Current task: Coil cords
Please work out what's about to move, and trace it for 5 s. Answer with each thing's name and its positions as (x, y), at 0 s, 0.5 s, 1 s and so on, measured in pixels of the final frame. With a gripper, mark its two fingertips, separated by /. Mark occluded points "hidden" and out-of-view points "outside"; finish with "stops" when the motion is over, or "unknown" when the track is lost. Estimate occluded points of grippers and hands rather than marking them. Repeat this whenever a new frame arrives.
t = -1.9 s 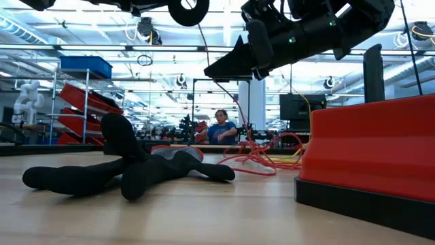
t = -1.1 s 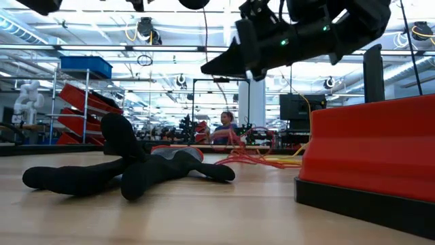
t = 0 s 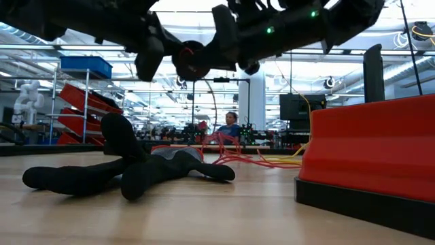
robot's left gripper: (188, 48)/(188, 48) (186, 16)/(186, 16) outside outside outside outside outside outside outside outside outside
robot's right gripper: (191, 62)/(191, 62) (216, 59)/(216, 59) (219, 65)/(220, 65) (209, 91)/(211, 90) (206, 92)/(208, 91) (206, 65)/(212, 65) (202, 54)/(207, 55) (202, 67)/(202, 67) (203, 66)/(206, 66) (204, 66)/(206, 66) (205, 61)/(207, 60)

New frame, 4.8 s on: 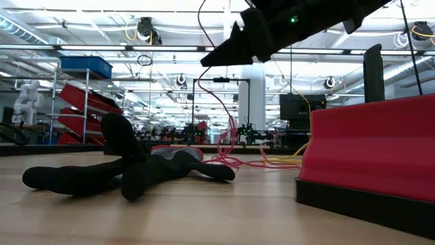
black spool: hidden hidden hidden (217, 23) (210, 28) (198, 36) (197, 37) (204, 29) (213, 24) (223, 21) (218, 56)
red cord: (229, 141) (230, 141) (229, 141) (224, 142) (223, 143) (224, 145) (227, 146) (227, 147) (226, 147) (223, 147) (222, 148)
robot's left gripper: outside outside outside outside (203, 16)/(203, 16) (194, 27)/(194, 27) (197, 25)/(197, 25) (199, 21)/(199, 21) outside (218, 9)/(218, 9) (216, 42)/(216, 42)
robot's right gripper: (204, 63)/(206, 63) (208, 54)/(210, 53) (206, 48)/(206, 48) (199, 28)/(199, 28) (199, 21)/(199, 21) (231, 31)/(231, 31) (243, 48)/(243, 48) (245, 65)/(245, 65) (228, 51)/(228, 51) (210, 51)/(210, 51) (207, 51)/(207, 51)

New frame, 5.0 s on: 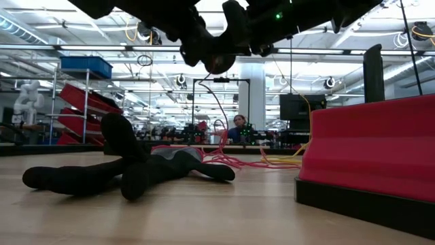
black spool: (218, 56) (211, 52) (204, 48) (197, 44) (196, 45) (195, 46) (195, 46) (196, 46) stops
robot's left gripper: (216, 42)/(216, 42) (208, 43)/(208, 43) (197, 42)/(197, 42) (197, 30)/(197, 30) stops
robot's right gripper: (207, 51)/(207, 51) (210, 58)/(210, 58) (213, 66)/(213, 66) (216, 76)/(218, 75) (193, 85)/(194, 86) (190, 93)/(194, 93) (201, 78)/(203, 78) (192, 96)/(195, 95) (188, 106)/(192, 105) (194, 104)/(196, 103) (224, 105)/(226, 103)

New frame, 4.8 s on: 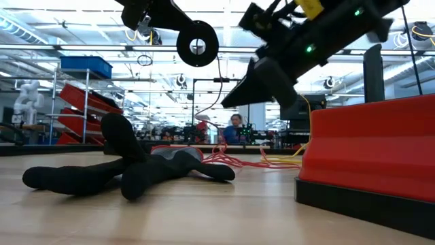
black spool: (198, 44) (198, 44) (199, 43) (199, 42) (200, 41) (215, 30) (229, 36) (229, 41) (229, 32) (225, 30) (216, 23)
robot's left gripper: (197, 30)/(197, 30) (198, 30)/(198, 30) (198, 28)/(198, 28) (198, 28)/(198, 28) (198, 29)/(198, 29) (210, 13)/(210, 13) (229, 29)/(229, 29) (226, 29)/(226, 29) (224, 29)/(224, 29) (225, 15)/(225, 15) (204, 16)/(204, 16)
robot's right gripper: (225, 104)/(226, 101) (217, 109)/(218, 109) (209, 107)/(211, 107) (210, 104)/(211, 105) (209, 101)/(210, 101) (206, 84)/(206, 84) (205, 72)/(205, 72) (207, 74)/(207, 74) (209, 86)/(209, 86) (208, 81)/(208, 82) (212, 78)/(213, 78)

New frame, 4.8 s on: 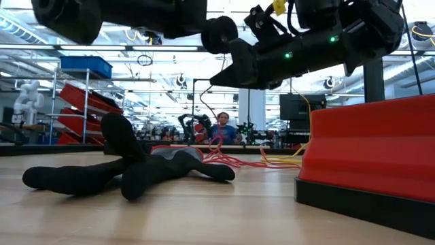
black spool: (220, 35) (211, 5) (211, 1) (214, 3) (217, 7) (220, 16) (219, 21) (217, 24) (215, 28) (209, 6) (203, 1)
red cord: (220, 149) (220, 146) (227, 144) (226, 141) (222, 137) (220, 136) (221, 137) (224, 139) (226, 141) (228, 134) (221, 117)
robot's left gripper: (212, 25)/(212, 25) outside outside outside outside (211, 5)/(211, 5) (211, 22)/(211, 22) (208, 33)/(208, 33) (207, 19)/(207, 19) outside outside
robot's right gripper: (213, 81)/(214, 82) (212, 54)/(214, 54) (219, 22)/(222, 25) (217, 42)/(217, 42) (201, 37)/(201, 37) (197, 33)/(197, 33) (196, 32)/(196, 32) (218, 43)/(218, 43) (243, 44)/(243, 44) (246, 49)/(246, 49) (250, 44)/(251, 45)

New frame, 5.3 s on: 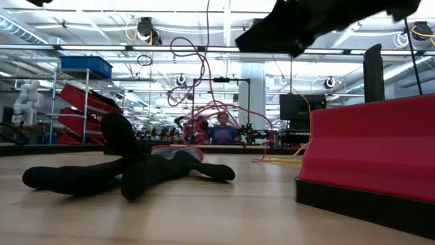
red cord: (209, 105) (210, 109) (210, 112) (233, 123) (273, 105) (313, 63) (350, 45) (375, 62) (346, 74) (305, 84) (264, 93)
robot's right gripper: (237, 45)/(239, 49) (211, 86)/(215, 88) (208, 96)/(210, 97) (226, 121)/(226, 121) (327, 131)/(327, 131) outside outside outside outside (353, 54)/(350, 56) (286, 64)/(288, 64)

